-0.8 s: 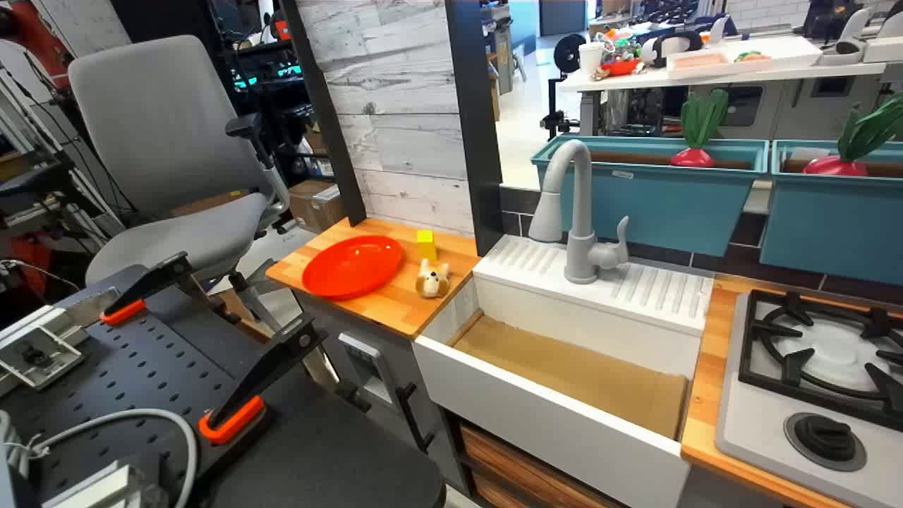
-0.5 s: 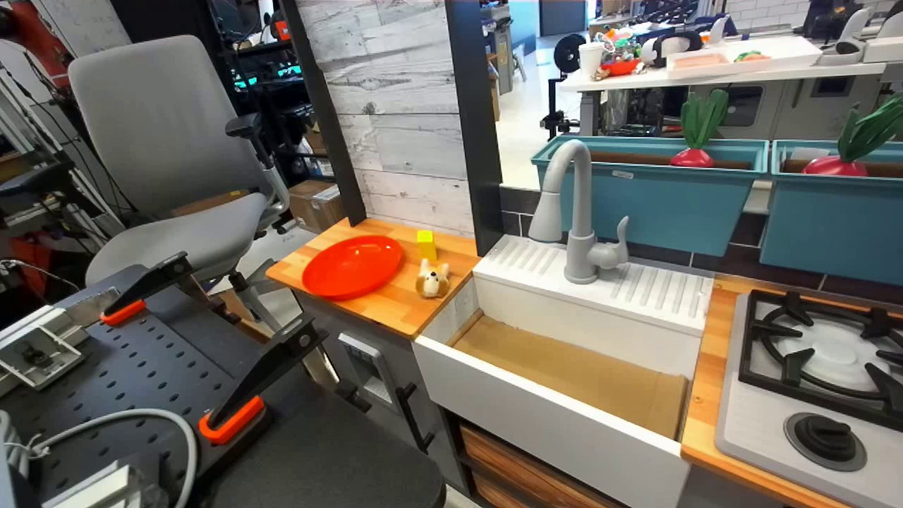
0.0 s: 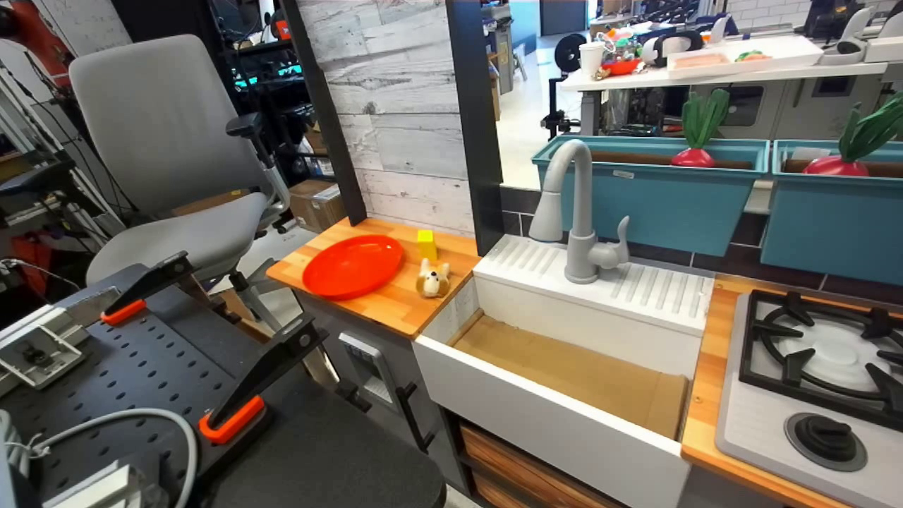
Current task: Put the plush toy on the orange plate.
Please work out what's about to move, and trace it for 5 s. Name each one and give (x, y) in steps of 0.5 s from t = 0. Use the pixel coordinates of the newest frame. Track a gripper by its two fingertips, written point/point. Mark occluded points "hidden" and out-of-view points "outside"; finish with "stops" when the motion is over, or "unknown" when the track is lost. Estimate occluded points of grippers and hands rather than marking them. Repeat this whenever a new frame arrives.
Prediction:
small tan and white plush toy: (433, 279) (433, 279) (433, 279) (433, 279) (433, 279) (434, 279) (435, 279) (436, 279) (430, 275) (404, 262) (358, 243)
black robot gripper: outside outside outside (384, 164)/(416, 181) (394, 203)/(425, 224) (399, 226)/(428, 248) (412, 246)/(434, 267) (425, 265)/(440, 285) (425, 271)/(435, 288) (400, 259)/(409, 272) (353, 242)/(364, 252)

